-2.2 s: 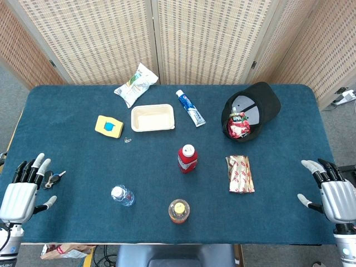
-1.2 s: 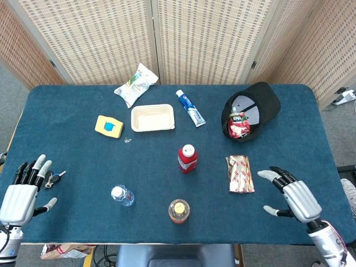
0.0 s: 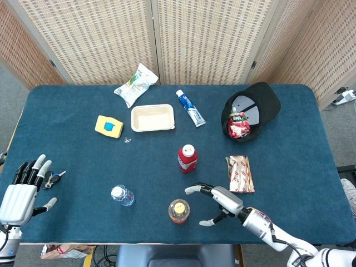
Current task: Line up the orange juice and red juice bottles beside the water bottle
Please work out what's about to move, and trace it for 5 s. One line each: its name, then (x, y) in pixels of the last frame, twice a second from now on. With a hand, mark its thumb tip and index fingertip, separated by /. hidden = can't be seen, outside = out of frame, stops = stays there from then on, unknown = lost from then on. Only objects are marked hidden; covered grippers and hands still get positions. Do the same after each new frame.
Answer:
orange juice bottle with yellow cap: (179, 211) (179, 211) (179, 211) (176, 206) (167, 197) (154, 189) (150, 191) (149, 194) stops
left robot hand: (56, 199)/(51, 161) (55, 199)/(50, 162) (53, 200)/(48, 163) (51, 201)/(46, 163) (49, 200)/(45, 162) (49, 201)/(44, 163) (49, 201)/(44, 163) (49, 201)/(44, 163) (52, 200)/(47, 162) (54, 200)/(51, 163) (56, 201)/(53, 163)
right robot hand: (200, 223)/(185, 191) (187, 225)/(172, 194) (179, 224)/(166, 198) (173, 218)/(163, 201) (163, 208)/(154, 193) (150, 201)/(142, 187) (146, 203)/(137, 188) (146, 207)/(135, 185) (156, 206)/(141, 175) (180, 191)/(167, 155) (197, 173)/(190, 133)

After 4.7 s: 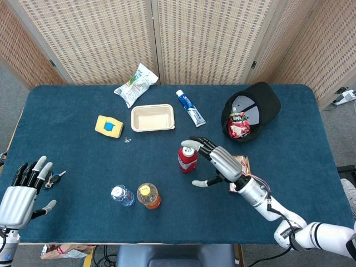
red juice bottle with white cap: (187, 159) (187, 159) (187, 159) (187, 159) (188, 159) (188, 175) (186, 190) (182, 191) stops
left robot hand: (55, 201)/(52, 163) (57, 201)/(54, 163) (55, 202)/(51, 164) (52, 202)/(47, 164) (51, 202)/(46, 164) (53, 202)/(47, 164) (53, 202)/(48, 164) (51, 202)/(46, 165) (50, 202)/(44, 165) (52, 202)/(46, 164) (53, 201)/(48, 163)
right robot hand: (192, 182)/(181, 144) (199, 167)/(196, 126) (192, 169)/(191, 131) (184, 170)/(182, 141) (182, 168)/(179, 147) (183, 184)/(178, 166) (183, 201)/(175, 182) (178, 202)/(171, 185) (176, 204)/(168, 186) (179, 204)/(169, 174) (189, 198)/(179, 162)

